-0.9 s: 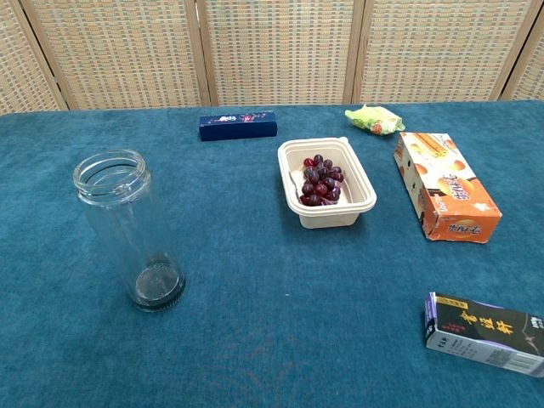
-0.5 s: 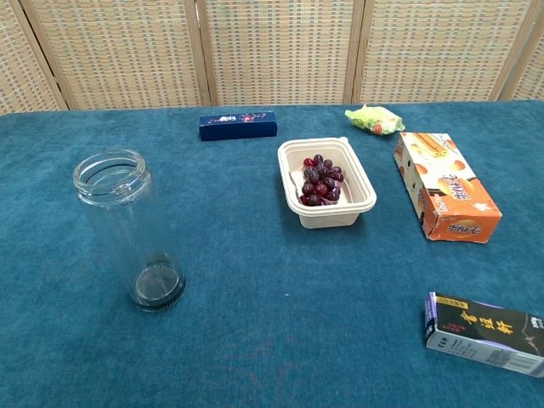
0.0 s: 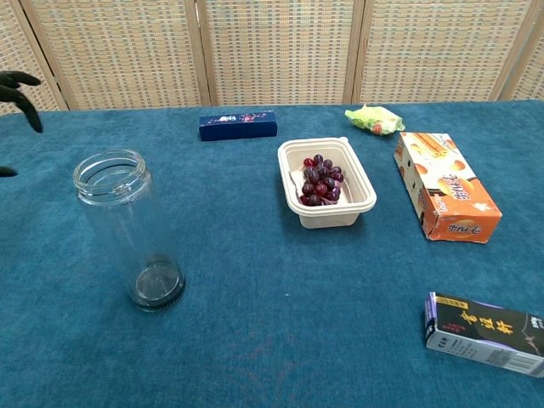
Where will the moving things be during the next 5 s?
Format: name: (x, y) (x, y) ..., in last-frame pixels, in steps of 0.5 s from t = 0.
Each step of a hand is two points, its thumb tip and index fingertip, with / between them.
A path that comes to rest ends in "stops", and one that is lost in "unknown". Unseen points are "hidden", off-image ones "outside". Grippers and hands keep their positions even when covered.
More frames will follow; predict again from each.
round metal tea strainer: (124, 184) (124, 184) (124, 184) (124, 184) (120, 169) (95, 109) (80, 99) (97, 142) (109, 157) (110, 171) (112, 180)
left robot hand: (17, 173)/(40, 132) (64, 179)/(86, 149) (99, 181)/(119, 163) (117, 173)/(125, 169) (112, 161)/(121, 156) (88, 98)/(93, 92) (71, 83)/(73, 79) (90, 122)/(93, 118) (103, 138)/(107, 134) (101, 150)/(114, 143) (83, 134)/(136, 59)

